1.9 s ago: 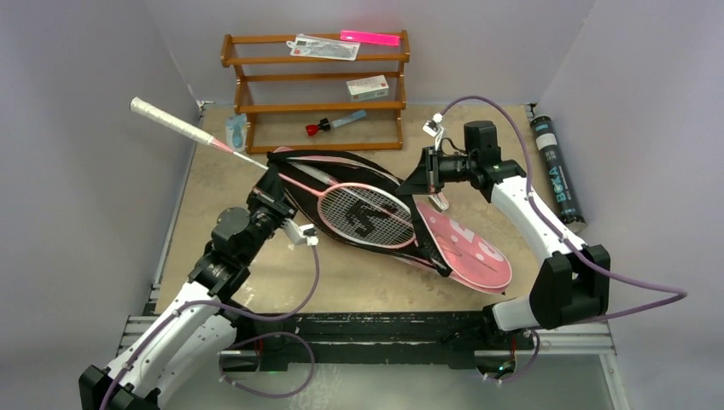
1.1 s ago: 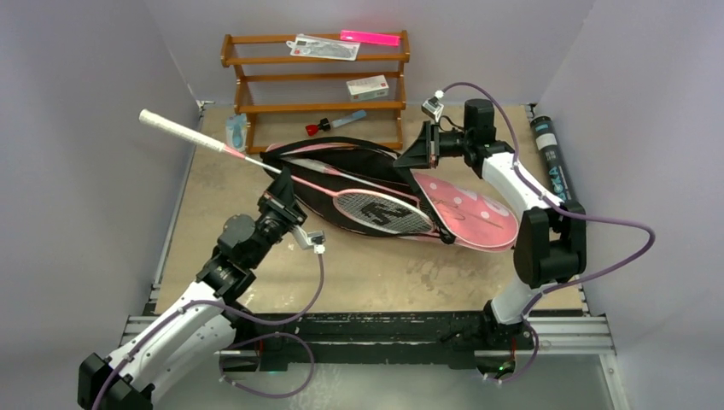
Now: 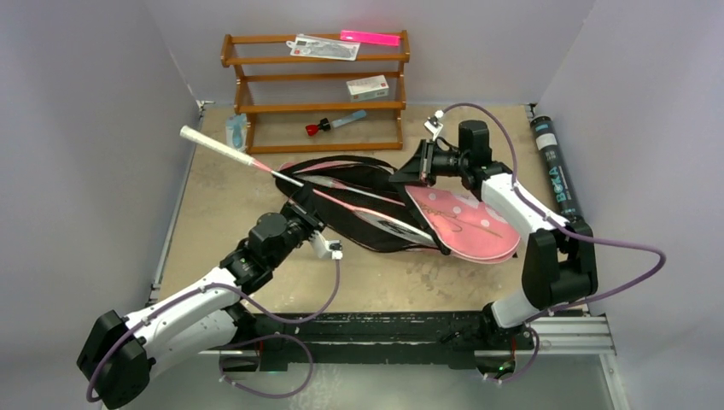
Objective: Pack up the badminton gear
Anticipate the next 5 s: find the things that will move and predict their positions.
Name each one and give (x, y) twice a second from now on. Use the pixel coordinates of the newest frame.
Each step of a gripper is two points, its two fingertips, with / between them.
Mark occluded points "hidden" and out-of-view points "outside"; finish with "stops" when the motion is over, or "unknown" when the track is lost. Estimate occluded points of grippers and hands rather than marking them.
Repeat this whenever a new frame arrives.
pink badminton racket with white grip: (327, 197) (318, 209) (321, 214) (323, 219) (328, 222) (333, 222) (334, 221) (334, 221) (333, 221) (328, 224) (324, 230)
pink and black racket bag: (400, 210) (404, 232) (403, 235) stops
robot's left gripper: (311, 184)/(311, 185) (301, 193)/(301, 194) (309, 200)/(308, 201) (309, 203)/(308, 204) (310, 203)/(306, 208) (300, 186)/(314, 216) (271, 204)/(294, 197) (298, 219)/(309, 204) (313, 206)/(321, 194) (328, 206)/(329, 204) (316, 219)/(317, 218)
robot's right gripper: (390, 179)/(390, 179) (392, 189)/(400, 192) (376, 216)/(388, 201) (356, 255)/(367, 232) (366, 246)/(367, 246) (370, 244)/(371, 243) (370, 244)/(370, 243) (369, 244)/(370, 243) (369, 244)/(369, 243) (368, 244)/(369, 243) (345, 256)/(360, 233)

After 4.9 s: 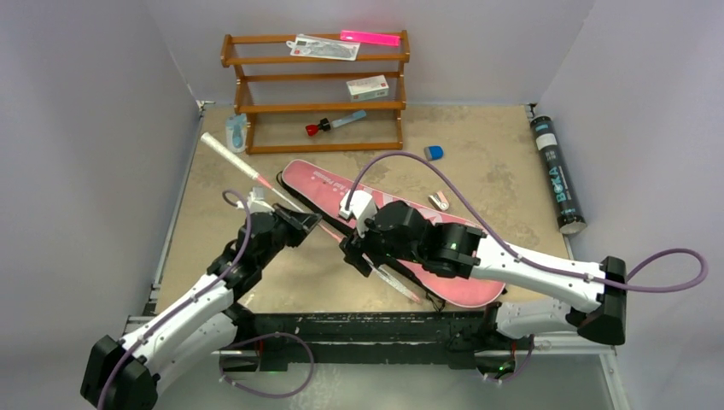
pink badminton racket with white grip: (324, 227) (324, 247) (315, 253) (308, 253) (310, 249) (311, 245) (304, 220) (310, 228) (309, 229) (316, 231) (323, 227)
pink and black racket bag: (403, 239) (404, 238) (404, 238) (403, 238) (401, 239) (399, 239) (404, 233) (396, 229) (394, 229) (388, 232) (381, 243)
robot's left gripper: (318, 216)/(319, 215) (318, 234)/(319, 233) (306, 239)/(307, 238) (294, 241)/(296, 240) (299, 238)/(300, 237) (303, 232)/(304, 231) (284, 203)/(284, 201) (289, 208)/(289, 207) (288, 211)/(288, 210) (293, 212)/(294, 211) (308, 215)/(308, 213)
robot's right gripper: (345, 258)/(359, 235) (375, 212)/(391, 202) (379, 248)/(395, 235) (377, 258)/(394, 241) (384, 243)/(384, 243) (385, 232)/(385, 232) (396, 221)/(396, 221) (385, 209)/(386, 209) (382, 210)/(382, 210) (379, 209)/(379, 209) (367, 225)/(367, 225)

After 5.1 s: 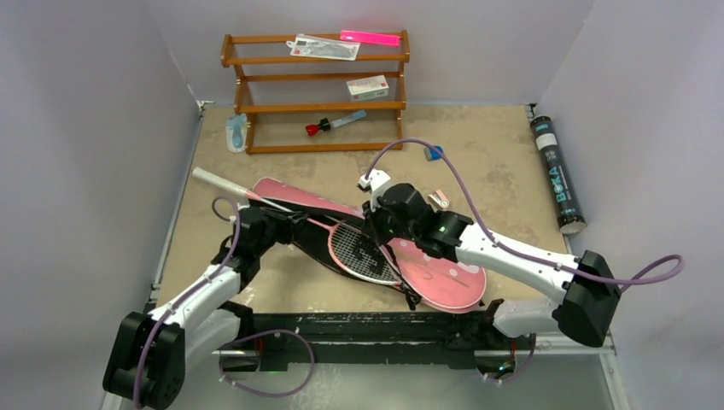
pink badminton racket with white grip: (325, 227) (350, 241) (370, 248) (378, 249) (382, 248) (385, 247) (386, 248) (385, 249) (385, 249) hidden hidden
robot's left gripper: (308, 214)/(308, 213) (339, 233)/(339, 232) (360, 235)/(361, 233) (367, 238)/(368, 236) (363, 249)/(373, 229) (300, 220)/(303, 209) (286, 221)/(288, 214) (287, 216)/(287, 215) (290, 214)/(291, 213) (290, 202)/(291, 201) (282, 215)/(285, 208)

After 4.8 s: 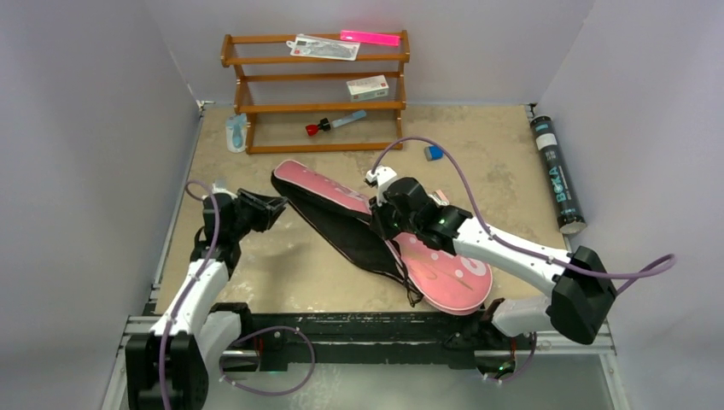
robot's left gripper: (284, 205)/(285, 199) (289, 227)/(292, 220) (292, 230)/(295, 224) (292, 231)/(294, 225) (276, 214)/(282, 204) (268, 193)/(271, 190) (291, 198)/(295, 195) (268, 209)/(270, 207) (255, 212)/(258, 209) (268, 211)/(273, 206) (275, 209)/(280, 197)
robot's right gripper: (370, 226)/(371, 225) (357, 248)/(369, 237) (362, 273)/(377, 259) (367, 264)/(370, 261) (373, 255)/(373, 255) (385, 252)/(385, 252) (386, 253)/(386, 253) (388, 254)/(388, 254) (391, 251)/(391, 251) stops

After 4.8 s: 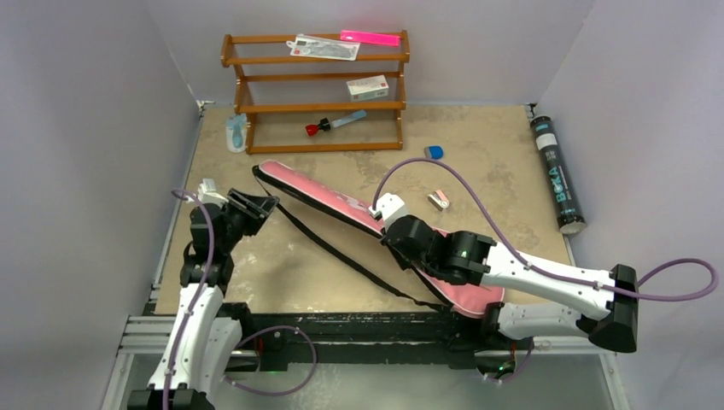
pink and black racket bag: (394, 241) (391, 247) (389, 250) (384, 245) (380, 228) (388, 221) (396, 232) (394, 235) (404, 241) (413, 242) (413, 243)
small white and pink stapler: (439, 200) (439, 200) (439, 200) (439, 200) (435, 190) (429, 173) stops
robot's left gripper: (271, 207)/(277, 198) (285, 214)/(290, 201) (294, 217)/(298, 207) (293, 217)/(293, 216) (290, 229)/(290, 227) (312, 232)/(313, 230) (312, 232)/(313, 231) (310, 234)/(311, 231) (285, 223)/(286, 222) (296, 240)/(297, 238) (268, 231)/(270, 227)
robot's right gripper: (394, 245)/(394, 245) (389, 253)/(389, 253) (384, 255)/(384, 255) (381, 256)/(381, 256) (386, 237)/(386, 237) (354, 245)/(369, 223) (325, 252)/(335, 228) (327, 239)/(327, 239) (344, 231)/(344, 231) stops

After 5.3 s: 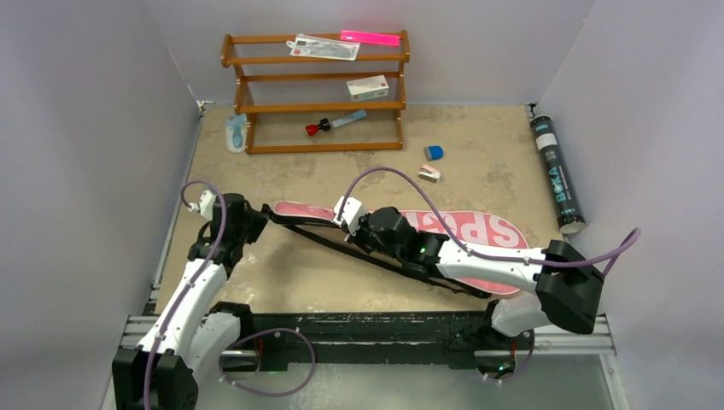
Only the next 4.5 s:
pink and black racket bag: (412, 243) (414, 245) (409, 246) (402, 247) (400, 248) (391, 248) (364, 221) (352, 209) (352, 210) (352, 215)
robot's left gripper: (262, 221)/(266, 215) (258, 214)/(265, 205) (253, 221)/(259, 212) (269, 223)/(276, 206) (290, 231)/(294, 211) (301, 232)/(301, 231) (264, 204)/(264, 202) (249, 191)/(250, 190) stops
robot's right gripper: (347, 229)/(347, 229) (346, 231)/(346, 231) (351, 235)/(351, 235) (331, 226)/(331, 226) (322, 232)/(322, 232) (318, 242)/(325, 227) (353, 260)/(368, 237) (382, 265)/(409, 245) (365, 254)/(383, 234) (371, 237)/(371, 237)

